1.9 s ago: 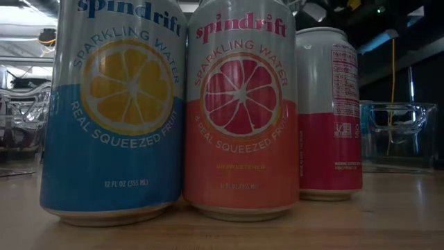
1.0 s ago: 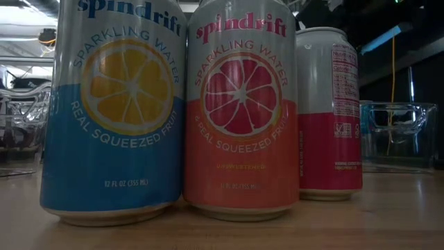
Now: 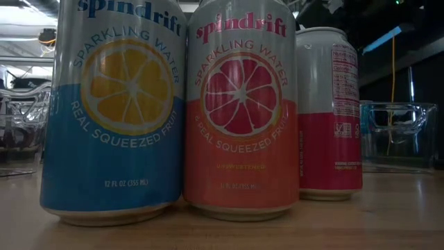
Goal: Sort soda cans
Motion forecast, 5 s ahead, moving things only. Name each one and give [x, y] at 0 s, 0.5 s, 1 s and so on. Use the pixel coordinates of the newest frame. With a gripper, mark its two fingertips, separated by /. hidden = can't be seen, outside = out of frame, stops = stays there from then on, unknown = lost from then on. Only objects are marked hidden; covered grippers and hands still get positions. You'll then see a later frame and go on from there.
right gripper: [284, 40]/[302, 31] [284, 40]/[302, 31] [284, 40]/[302, 31] [284, 40]/[302, 31] [284, 40]/[303, 30] [284, 39]/[304, 29] [277, 32]/[296, 23] outside outside outside outside

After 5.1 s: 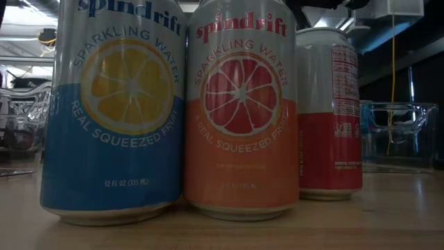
right gripper: outside outside outside outside outside [300, 24]/[347, 59] [318, 58]/[355, 81] [340, 90]/[370, 106] [349, 108]/[373, 122] [347, 110]/[367, 122] [344, 111]/[362, 122]

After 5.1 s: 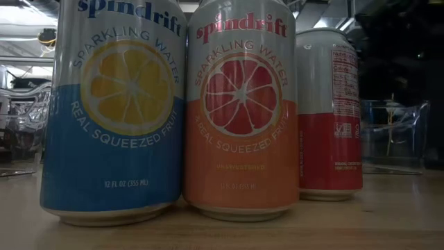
clear plastic bin: [382, 137] [381, 137] [379, 137] [374, 137] [369, 137] [367, 137] stops
right gripper: [343, 111]/[361, 122] [340, 109]/[355, 120] [337, 109]/[351, 119] [338, 113]/[354, 124] [340, 118]/[357, 128] [340, 118]/[357, 128] [340, 118]/[357, 128] [333, 111]/[348, 122] [330, 108]/[343, 118] [330, 105]/[343, 115] [330, 104]/[343, 114]

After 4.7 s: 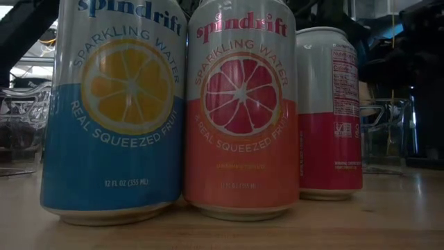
clear plastic bin: [366, 136] [366, 136] [366, 136] [366, 136] [366, 136] [366, 136] [366, 136] [356, 136] [345, 136] [327, 135] [323, 135]
right gripper: [330, 104]/[343, 115] [330, 103]/[343, 114] [330, 101]/[343, 111] [330, 101]/[343, 111] [330, 97]/[343, 108] [316, 69]/[333, 80] [297, 39]/[318, 49] outside outside outside outside

